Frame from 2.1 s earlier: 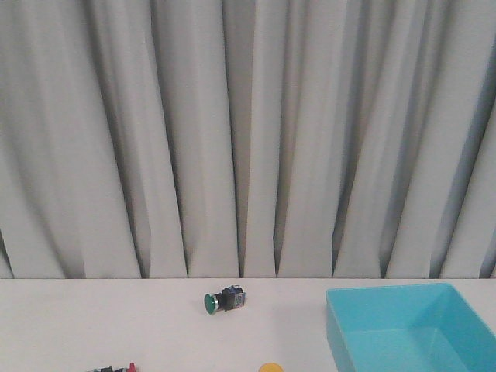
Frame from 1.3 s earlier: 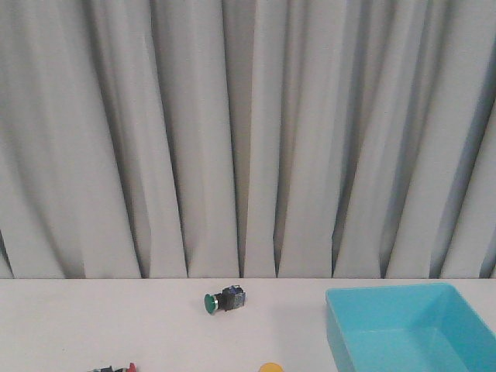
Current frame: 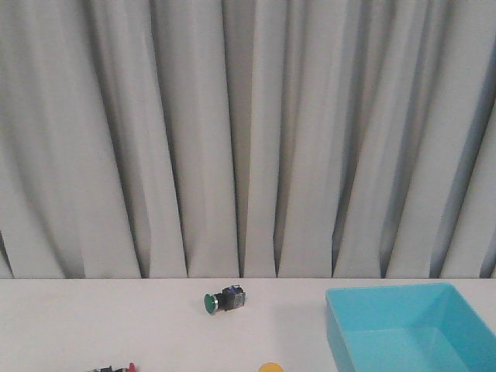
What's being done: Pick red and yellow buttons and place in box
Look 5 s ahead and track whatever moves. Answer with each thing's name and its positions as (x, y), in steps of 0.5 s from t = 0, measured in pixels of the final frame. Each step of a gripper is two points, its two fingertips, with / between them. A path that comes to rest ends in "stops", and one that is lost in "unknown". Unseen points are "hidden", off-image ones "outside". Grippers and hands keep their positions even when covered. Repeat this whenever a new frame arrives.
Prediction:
robot's left gripper: outside outside outside outside outside (129, 364)/outside outside outside outside outside (172, 366)/outside

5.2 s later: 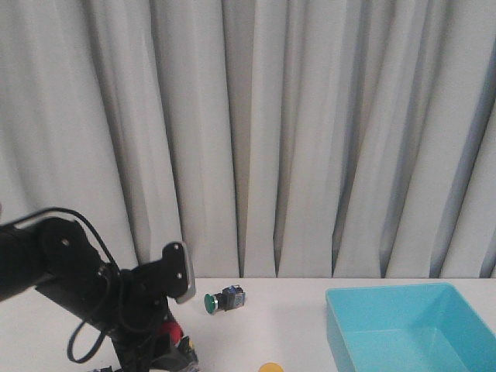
red mushroom push button: (179, 348) (175, 354) (154, 364) (144, 369) stops
robot's left gripper: (181, 337)/(185, 359) (184, 333)/(190, 360) (169, 370)/outside stops
robot's right gripper: outside outside outside outside outside outside/(438, 360) outside/(354, 335) outside/(315, 332) outside/(281, 330) outside/(217, 359) outside

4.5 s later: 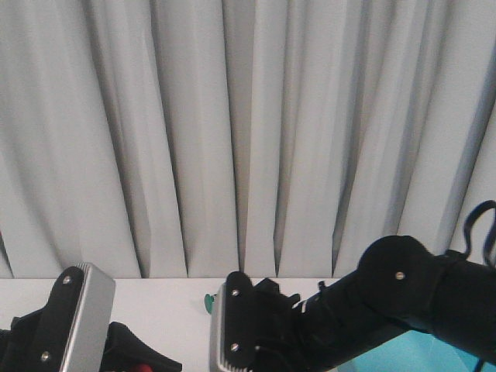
red mushroom push button: (144, 369) (144, 369) (144, 369) (144, 369) (144, 369) (144, 369) (144, 369) (143, 368) (218, 355) (407, 315) (439, 341)
robot's left gripper: (172, 370)/outside (172, 370)/outside (173, 370)/outside (173, 370)/outside (173, 370)/outside (173, 370)/outside (173, 370)/outside (173, 368)/outside (171, 342)/outside (168, 328)/outside (168, 328)/outside
robot's right gripper: outside/(216, 360) outside outside/(174, 365) outside outside outside outside outside outside (419, 328)/(436, 321) outside

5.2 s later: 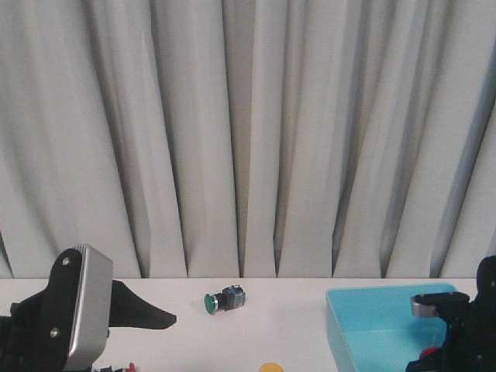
red mushroom push button: (432, 360) (425, 366) hidden (422, 370) stops
yellow mushroom push button: (271, 368) (271, 368) (271, 368) (271, 368) (271, 368) hidden hidden hidden hidden hidden (238, 298)
robot's left gripper: (168, 328)/outside (168, 327)/outside (168, 327)/outside (159, 314)/(179, 363) (226, 324)/(253, 355) (261, 346)/outside (263, 365)/outside outside outside outside (261, 317)/(282, 332)
robot's right gripper: outside outside outside (472, 362)/outside outside outside outside outside stops

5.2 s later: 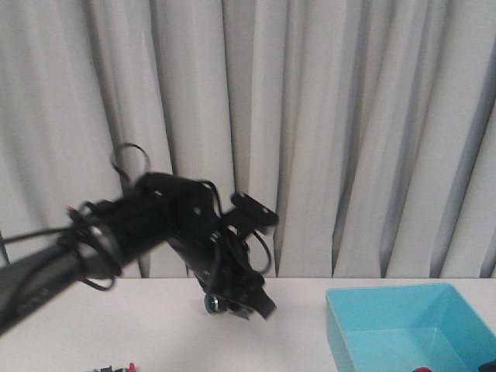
yellow mushroom push button: (238, 298) (208, 304) (184, 309) (196, 308) (202, 316) (203, 317) (205, 318) (206, 319) (206, 319) (205, 320) (210, 317)
robot's left gripper: (235, 284)/(254, 298) (186, 264)/(202, 276) (190, 296)/(199, 321) (206, 289)/(207, 321) (219, 299)/(214, 335) (221, 300)/(216, 337) (221, 300)/(216, 337) (221, 301)/(217, 338) (221, 302)/(216, 338) (221, 301)/(216, 338) (227, 283)/(224, 341)
robot's right gripper: outside (449, 366)/(473, 352) (407, 355)/(422, 338) (324, 340)/(330, 309) (258, 353)/(259, 306) (235, 355)/(237, 308) (226, 346)/(227, 301) (218, 348)/(218, 309) (218, 347)/(217, 316) stops

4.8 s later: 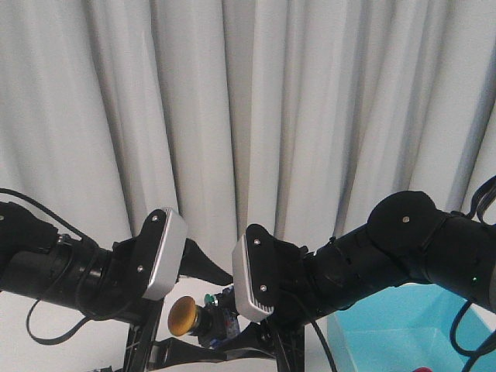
yellow mushroom push button: (204, 320) (221, 311) (314, 298) (431, 298) (480, 302) (435, 327) (401, 355) hidden hidden hidden (388, 370)
robot's left gripper: (227, 284)/(223, 340) (214, 277)/(216, 330) (158, 278)/(176, 317) (124, 289)/(153, 315) (124, 289)/(152, 315) (124, 289)/(152, 315) (124, 289)/(152, 315) (124, 289)/(152, 315) (124, 289)/(152, 315) (123, 296)/(151, 323) (120, 302)/(150, 327)
robot's right gripper: (218, 347)/(217, 316) (233, 337)/(234, 308) (329, 329)/(340, 307) (443, 332)/(465, 323) (484, 329)/outside (430, 357)/(451, 358) outside outside outside outside outside

